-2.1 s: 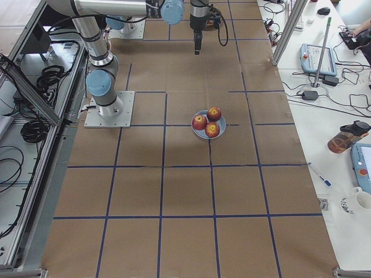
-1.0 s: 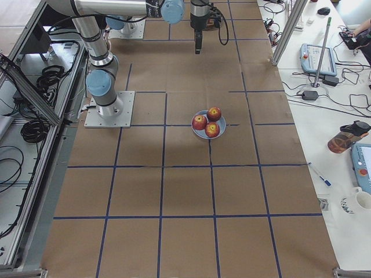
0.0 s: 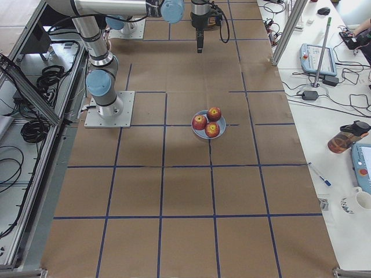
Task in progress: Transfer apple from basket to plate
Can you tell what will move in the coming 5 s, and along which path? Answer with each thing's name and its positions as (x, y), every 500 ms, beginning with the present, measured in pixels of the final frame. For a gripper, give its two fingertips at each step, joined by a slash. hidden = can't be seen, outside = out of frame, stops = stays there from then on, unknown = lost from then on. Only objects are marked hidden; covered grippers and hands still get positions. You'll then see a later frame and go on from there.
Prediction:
robot's left gripper: outside outside outside outside/(209, 2) (211, 7)/(207, 13) (209, 13)/(205, 19) (208, 16)/(204, 21) (208, 18)/(205, 21) (212, 15)/(210, 19) (209, 32)/(209, 36) (206, 50)/(206, 55)
robot's right gripper: (199, 41)/(200, 53) (203, 45)/(204, 56) (201, 43)/(202, 54) (200, 43)/(200, 54) (199, 44)/(199, 56) (201, 46)/(201, 58) (205, 45)/(206, 56) stops

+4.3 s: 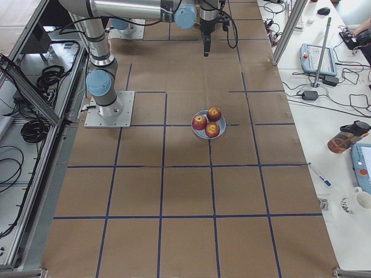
robot's left gripper: (212, 22)/(211, 26) (208, 43)/(207, 48) (205, 54)/(205, 59) (205, 57)/(205, 63) (208, 58)/(207, 63) (207, 58)/(207, 64) (209, 53)/(208, 62) (209, 25)/(208, 34) outside/(198, 5) outside outside
robot's right gripper: (206, 45)/(206, 56) (206, 45)/(206, 56) (206, 45)/(206, 56) (206, 45)/(206, 56) (206, 45)/(206, 57) (206, 45)/(206, 56) (206, 45)/(206, 56) (207, 45)/(207, 56) (214, 43)/(214, 53) (219, 39)/(219, 48) (217, 46)/(216, 55)

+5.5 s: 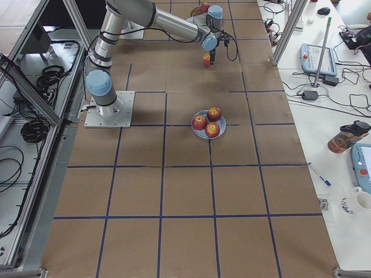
red-yellow apple: (208, 60) (208, 60) (208, 60) (210, 62) (213, 77) (215, 92) (217, 104) (214, 108) (211, 112) stops
robot's right gripper: (212, 55)/(211, 64) (207, 56)/(207, 66) (209, 59)/(208, 65) (214, 56)/(213, 62) (223, 60)/(223, 67) (221, 84)/(223, 92) (217, 105)/(219, 113) (212, 111)/(214, 119) (210, 111)/(212, 119) (209, 113)/(211, 122) (211, 108)/(214, 122)

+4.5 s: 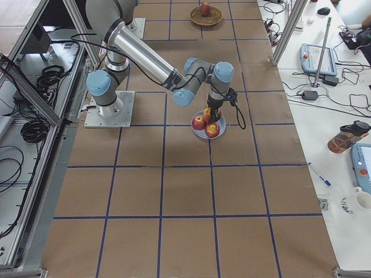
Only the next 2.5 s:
robot's right gripper: (209, 113)/(211, 122) (212, 108)/(215, 121) (216, 86)/(219, 100) (209, 54)/(210, 67) (205, 46)/(206, 58) (205, 46)/(206, 57)

